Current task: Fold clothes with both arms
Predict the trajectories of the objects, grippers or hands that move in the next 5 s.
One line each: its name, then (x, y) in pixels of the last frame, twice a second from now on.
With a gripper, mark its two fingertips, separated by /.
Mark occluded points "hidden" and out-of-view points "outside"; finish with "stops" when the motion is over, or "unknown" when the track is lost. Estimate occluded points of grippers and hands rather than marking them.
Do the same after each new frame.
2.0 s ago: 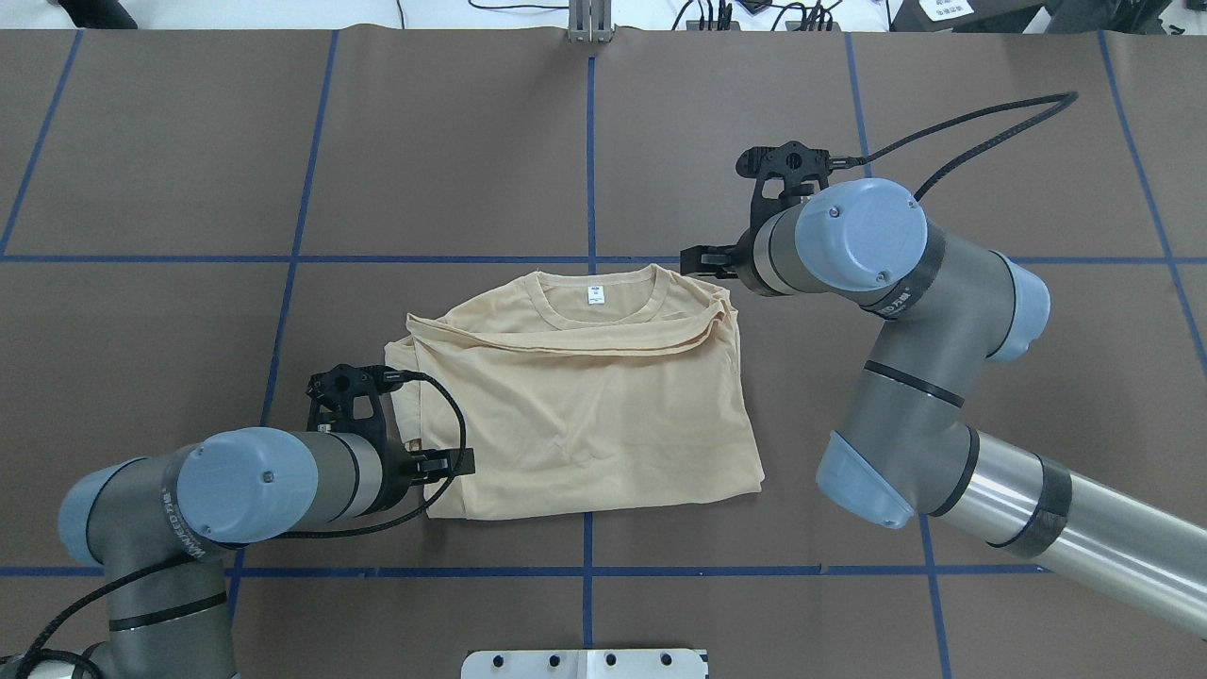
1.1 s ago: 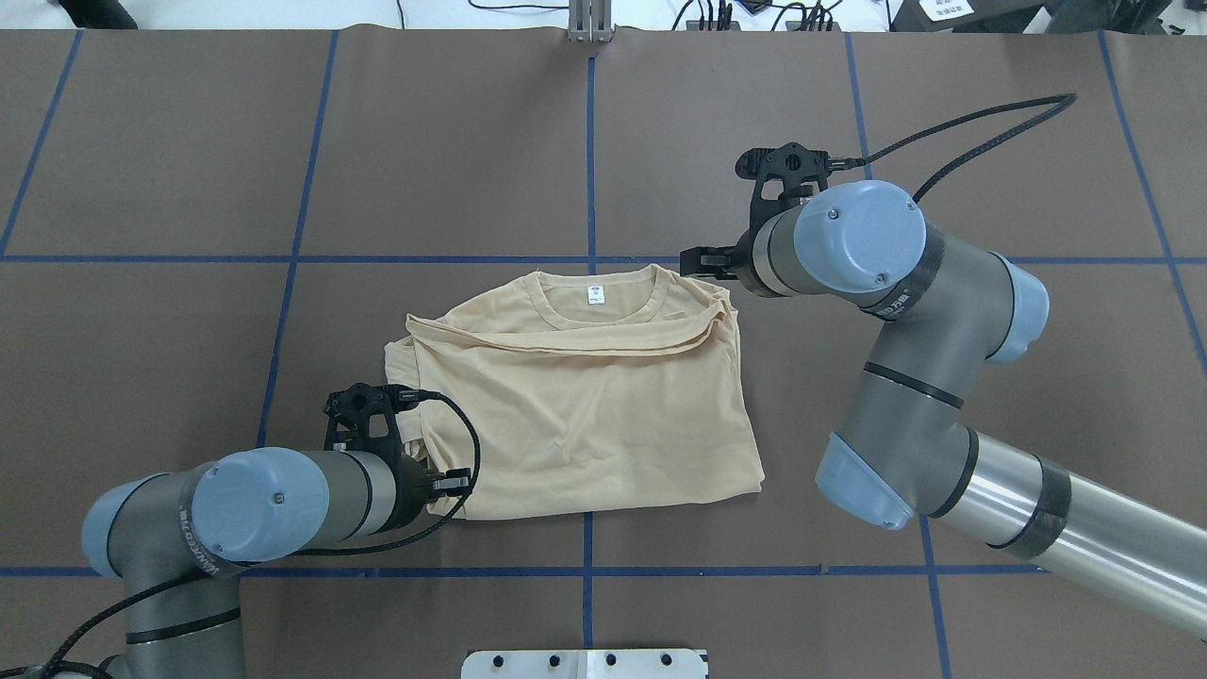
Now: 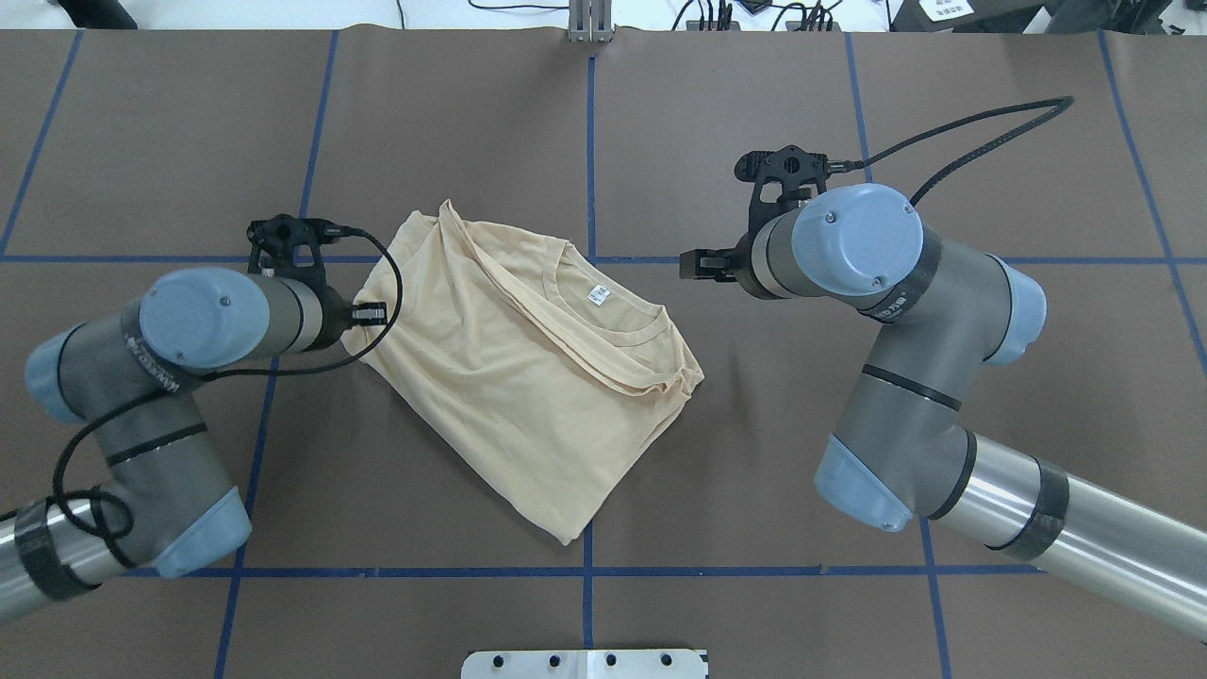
cream T-shirt: (530, 364) (509, 314) (492, 272) (488, 262) (488, 262) (488, 262) (488, 262) (488, 262) (489, 263) (490, 264) (534, 302)
robot's left gripper: (364, 317)/(365, 317) (415, 186)/(416, 186) (435, 124)/(435, 124) (406, 100)/(435, 102) (365, 98)/(426, 104) (349, 107)/(410, 115) stops
robot's right gripper: (697, 271)/(768, 272) (695, 273)/(766, 274) (689, 279)/(759, 281) (680, 284)/(751, 286) (632, 292)/(700, 304) (589, 320)/(644, 339) (582, 330)/(621, 344) (586, 339)/(619, 350) (594, 343)/(607, 347) (608, 346)/(608, 346) (656, 384)/(656, 384)

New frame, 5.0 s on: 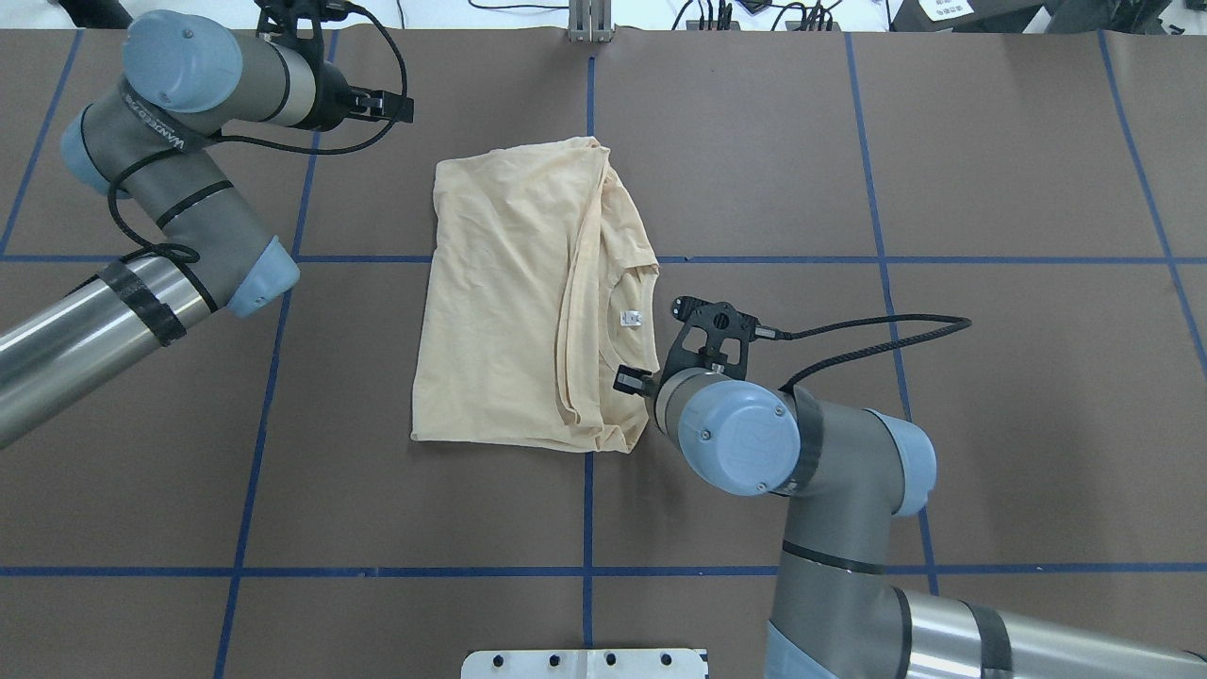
cream T-shirt: (534, 302) (542, 311) (551, 320) (559, 329) stops
robot's left gripper: (348, 108)/(409, 115) (347, 108)/(409, 116) (346, 110)/(408, 117) (343, 120)/(404, 128) (331, 142)/(391, 150) (331, 143)/(390, 151) (331, 143)/(390, 152) (331, 143)/(390, 152) (332, 143)/(391, 151) (325, 145)/(386, 152) (340, 238)/(403, 233)
robot's right gripper: (655, 383)/(655, 383) (680, 420)/(680, 420) (673, 409)/(686, 411) (599, 382)/(663, 386) (557, 381)/(628, 378) (576, 394)/(644, 382) (580, 399)/(646, 386) (603, 395)/(667, 379) (706, 394)/(773, 372) (674, 369)/(749, 355) (653, 360)/(728, 365)

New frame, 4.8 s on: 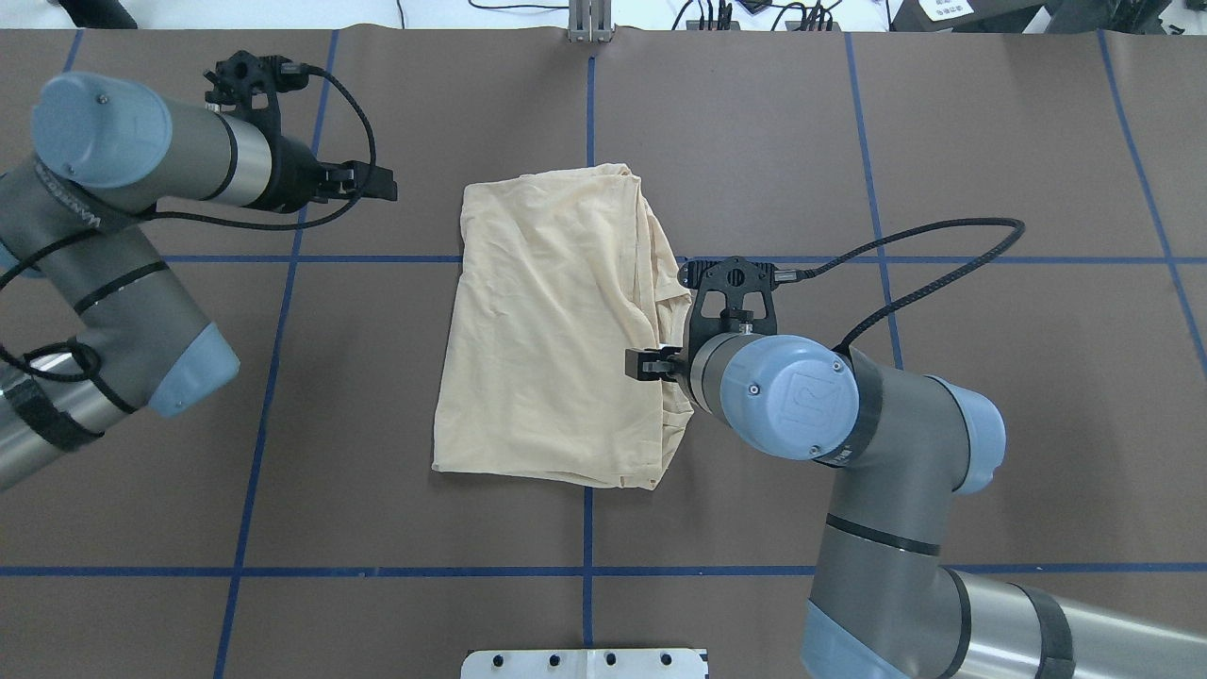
robot's left gripper: (330, 193)/(393, 192) (374, 350)/(438, 340) (415, 442)/(471, 427) (428, 460)/(475, 448) (453, 463)/(470, 458) (462, 459)/(464, 459) stops
robot's right gripper: (649, 360)/(725, 361) (659, 360)/(733, 369) (661, 363)/(735, 372) (661, 363)/(735, 372) (659, 364)/(734, 373) (650, 386)/(724, 396) (644, 419)/(708, 435) (643, 421)/(696, 436) (644, 421)/(682, 432) (650, 424)/(674, 430) (659, 426)/(660, 426)

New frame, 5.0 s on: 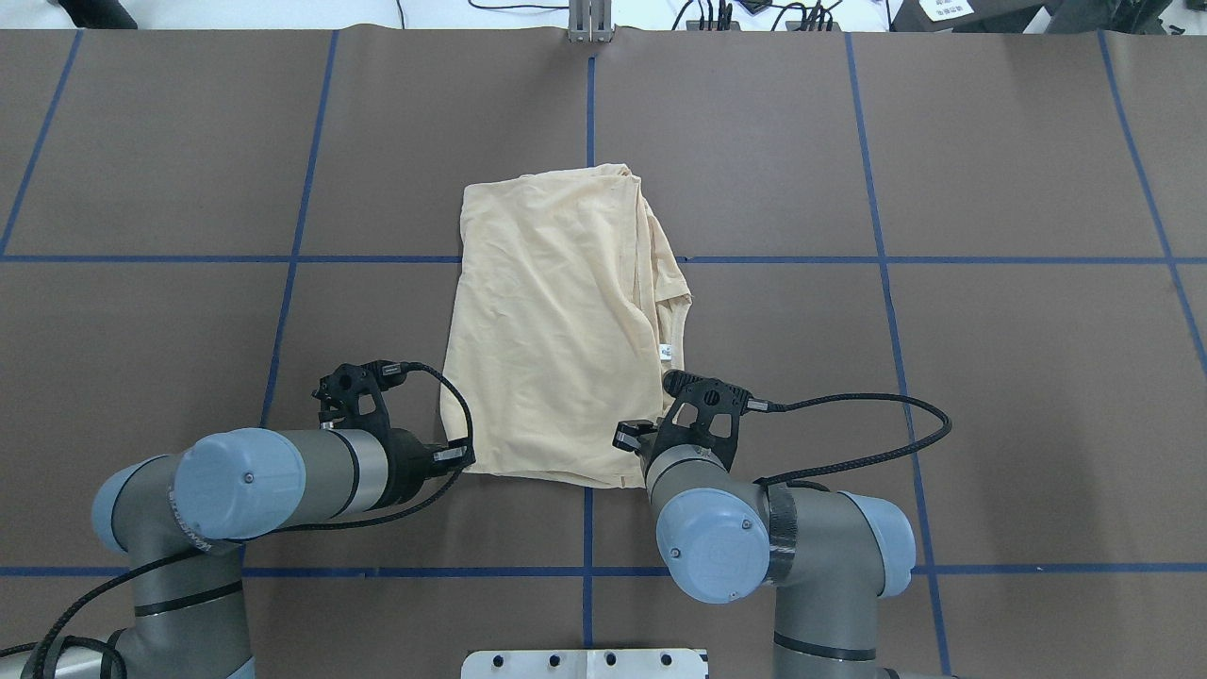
cream T-shirt: (560, 330) (563, 338) (571, 379) (576, 420) (569, 402) (562, 376) (557, 360) (553, 343) stops
robot's left gripper: (465, 457)/(467, 457) (474, 455)/(476, 455) (485, 480)/(488, 480) (475, 523)/(477, 523) (469, 474)/(472, 473) (455, 389)/(457, 388) (449, 316)/(452, 316) (437, 279)/(450, 277) (381, 235)/(447, 235) (368, 223)/(437, 227) (368, 223)/(436, 227)
robot's right gripper: (659, 426)/(660, 426) (654, 422)/(654, 422) (686, 458)/(686, 458) (711, 482)/(711, 482) (668, 408)/(668, 408) (662, 336)/(662, 336) (651, 301)/(651, 301) (645, 280)/(650, 281) (594, 265)/(650, 273) (572, 299)/(639, 302) (576, 311)/(627, 310)

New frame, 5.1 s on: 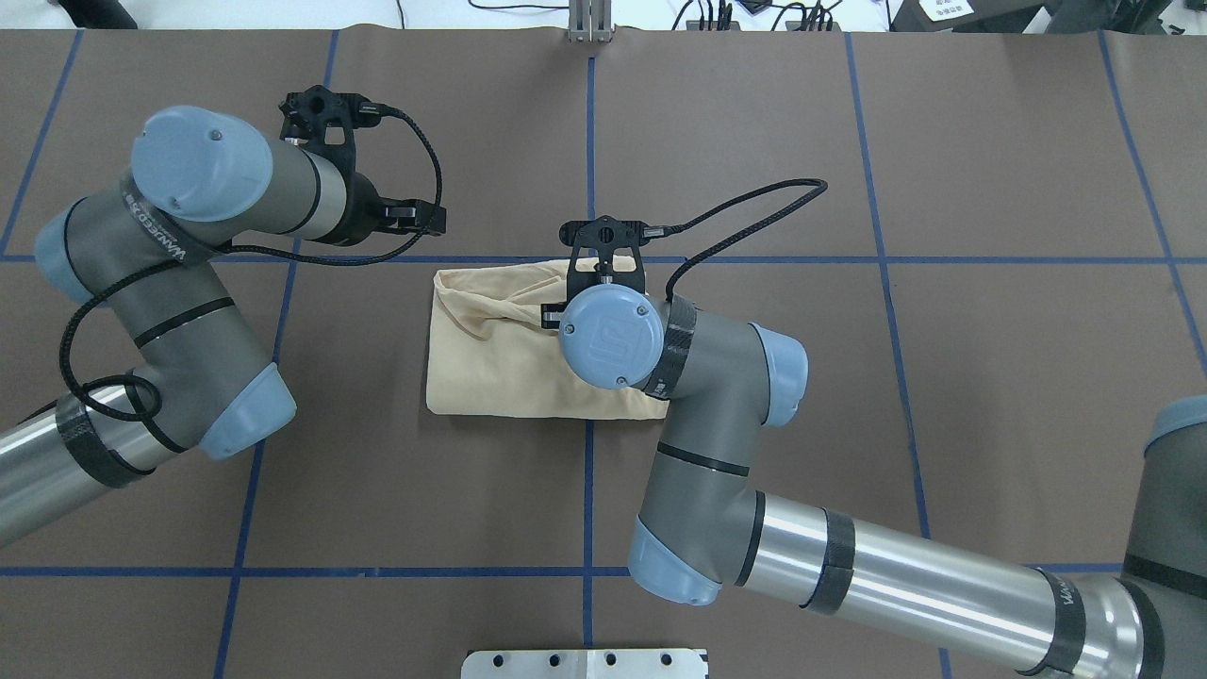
robot's left gripper: (368, 223)/(436, 227) (367, 222)/(436, 226) (367, 222)/(436, 226) (368, 222)/(436, 225) (323, 211)/(396, 222) (103, 170)/(191, 204) outside outside outside outside outside
robot's right gripper: (583, 311)/(619, 310) (612, 289)/(612, 289) (615, 239)/(615, 239) (604, 201)/(629, 202) (618, 153)/(685, 158) (846, 156)/(925, 145) (1178, 222)/outside outside outside outside outside

